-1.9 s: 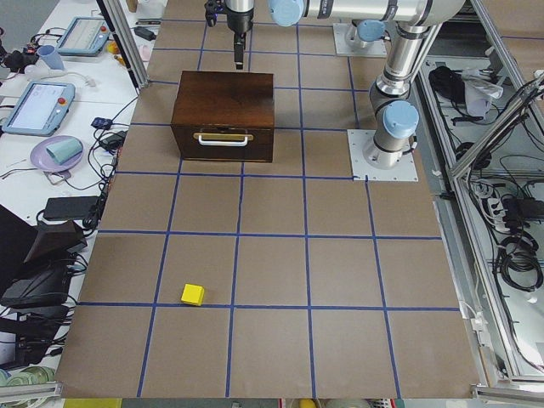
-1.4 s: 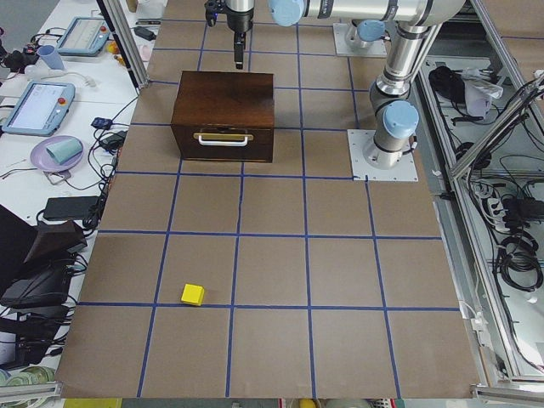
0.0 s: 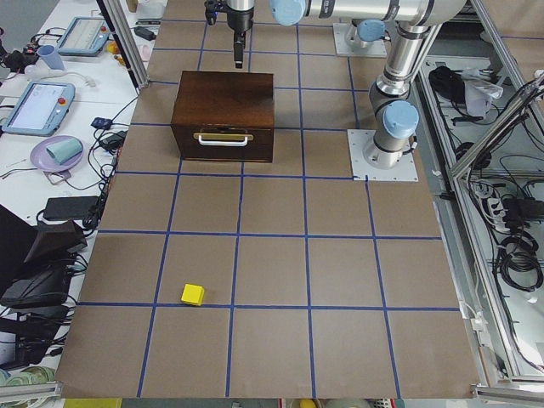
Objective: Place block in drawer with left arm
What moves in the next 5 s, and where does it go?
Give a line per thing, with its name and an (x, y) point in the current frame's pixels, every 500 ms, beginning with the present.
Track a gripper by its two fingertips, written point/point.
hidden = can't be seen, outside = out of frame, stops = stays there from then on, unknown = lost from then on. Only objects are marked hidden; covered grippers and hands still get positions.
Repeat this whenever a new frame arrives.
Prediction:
robot's left gripper: (239, 68)/(240, 50) (239, 72)/(239, 54) (236, 91)/(235, 72) (230, 119)/(231, 98) (223, 142)/(226, 120) (221, 156)/(226, 134) (220, 161)/(224, 138) (222, 160)/(225, 136) (223, 162)/(226, 138) stops

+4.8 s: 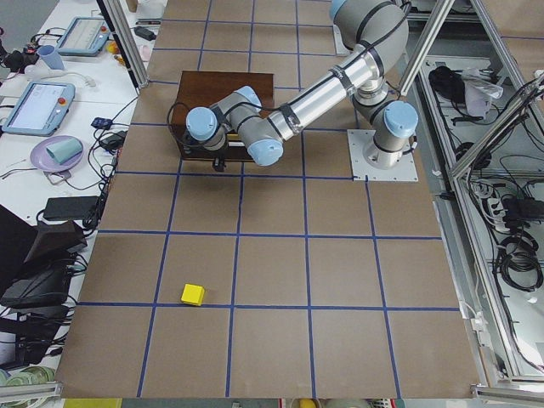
wooden drawer with white handle: (224, 123) (224, 124) (224, 125) (223, 130) (223, 134) (223, 138) (223, 141) (223, 145) (222, 148) (222, 151) (222, 153)
robot's left gripper: (224, 165)/(225, 141) (223, 167)/(225, 143) (221, 167)/(223, 146) (220, 172)/(222, 153) (222, 180)/(223, 160) (222, 182)/(223, 162) (223, 187)/(224, 167) (224, 190)/(225, 170) (224, 193)/(225, 173) (226, 199)/(228, 178) (226, 201)/(228, 179)

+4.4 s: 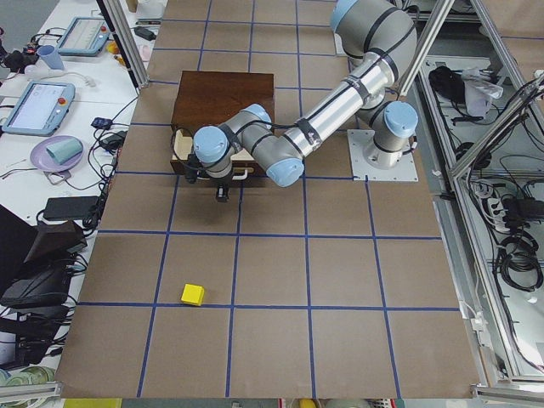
robot's left gripper: (226, 197)/(228, 177) (227, 200)/(229, 180) (220, 202)/(223, 178) (209, 212)/(212, 186) (196, 232)/(200, 205) (187, 261)/(191, 233) (186, 288)/(193, 260) (188, 303)/(196, 275) (188, 307)/(197, 279) (188, 309)/(197, 281) (189, 309)/(197, 284)

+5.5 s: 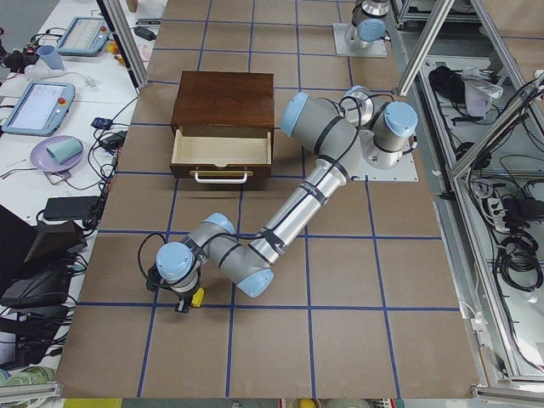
yellow block: (193, 296) (197, 279) (201, 262) (209, 234) (221, 197) (225, 170) (225, 149) stops
robot's left gripper: (190, 304)/(195, 289) (188, 299)/(194, 283) (194, 278)/(200, 262) (205, 243)/(210, 227) (219, 206)/(222, 191) (224, 169)/(226, 155) (225, 152)/(225, 138) (226, 153)/(227, 141) (225, 157)/(226, 142) (223, 154)/(225, 132) (232, 131)/(234, 109)

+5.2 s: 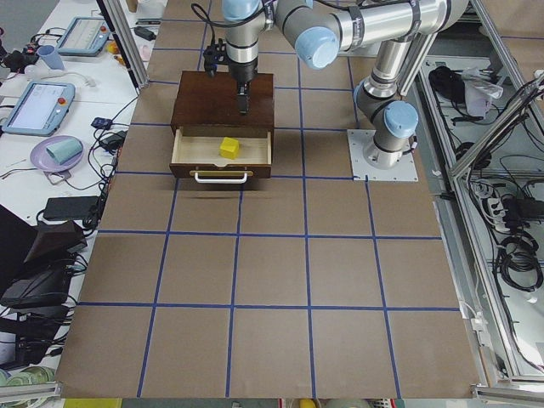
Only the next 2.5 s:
robot's left gripper: (242, 116)/(244, 94) (255, 101)/(257, 79) (254, 87)/(254, 67) (254, 67)/(253, 49) (253, 66)/(252, 49) (249, 66)/(250, 49)

